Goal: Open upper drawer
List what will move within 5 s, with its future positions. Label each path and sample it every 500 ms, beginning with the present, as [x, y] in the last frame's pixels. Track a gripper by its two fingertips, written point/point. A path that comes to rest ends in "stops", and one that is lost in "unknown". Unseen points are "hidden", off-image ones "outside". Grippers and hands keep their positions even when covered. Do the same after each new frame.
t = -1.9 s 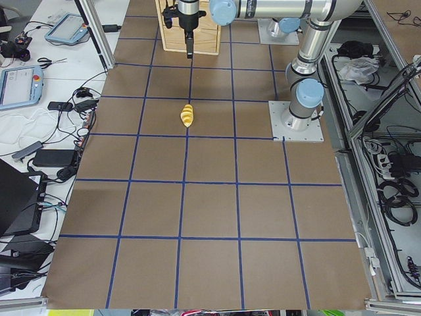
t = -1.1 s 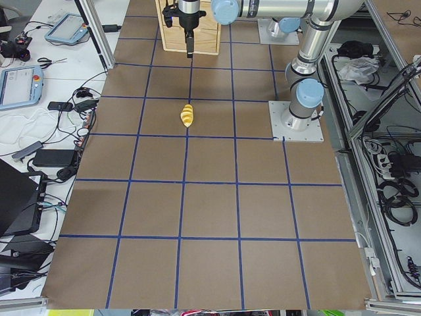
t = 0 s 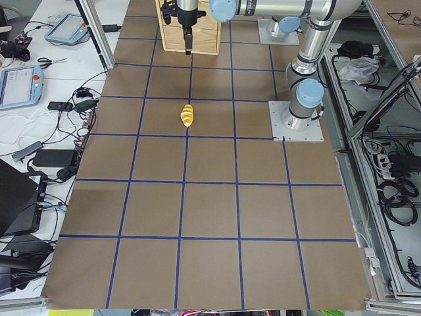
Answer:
black robot gripper: [188, 54]/[188, 51] [187, 47]/[187, 44] [185, 39]/[186, 37] [184, 33]/[184, 31] [185, 30]/[185, 28] [186, 28]/[187, 26] [187, 27]/[188, 25] [188, 28]/[189, 25] [189, 29]/[189, 27] [188, 31]/[189, 28] [188, 33]/[188, 30]

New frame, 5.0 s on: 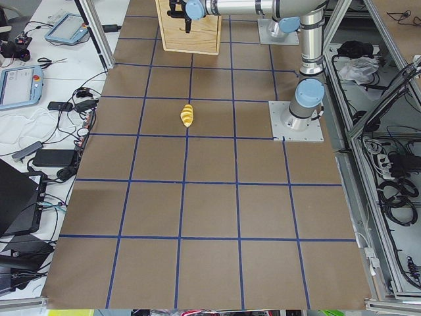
wooden drawer with black handle: [188, 12] [188, 13] [188, 13] [188, 14] [187, 16] [187, 18] [186, 19] [186, 21] [186, 23] stops
black robot gripper: [187, 33]/[188, 30] [186, 33]/[187, 31] [185, 34]/[186, 31] [184, 35]/[185, 33] [182, 37]/[183, 34] [181, 39]/[181, 37] [179, 41]/[180, 38] [178, 43]/[179, 41] stops

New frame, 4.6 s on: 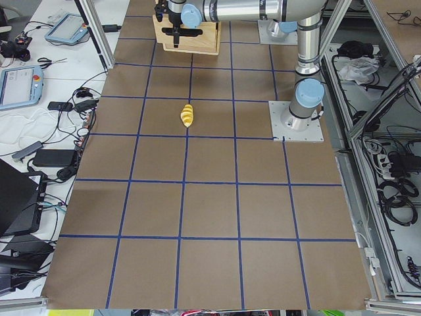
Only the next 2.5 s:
black robot gripper: [176, 47]/[176, 45] [178, 46]/[178, 43] [180, 44]/[180, 41] [182, 44]/[182, 42] [184, 50]/[184, 47] [186, 55]/[186, 52]

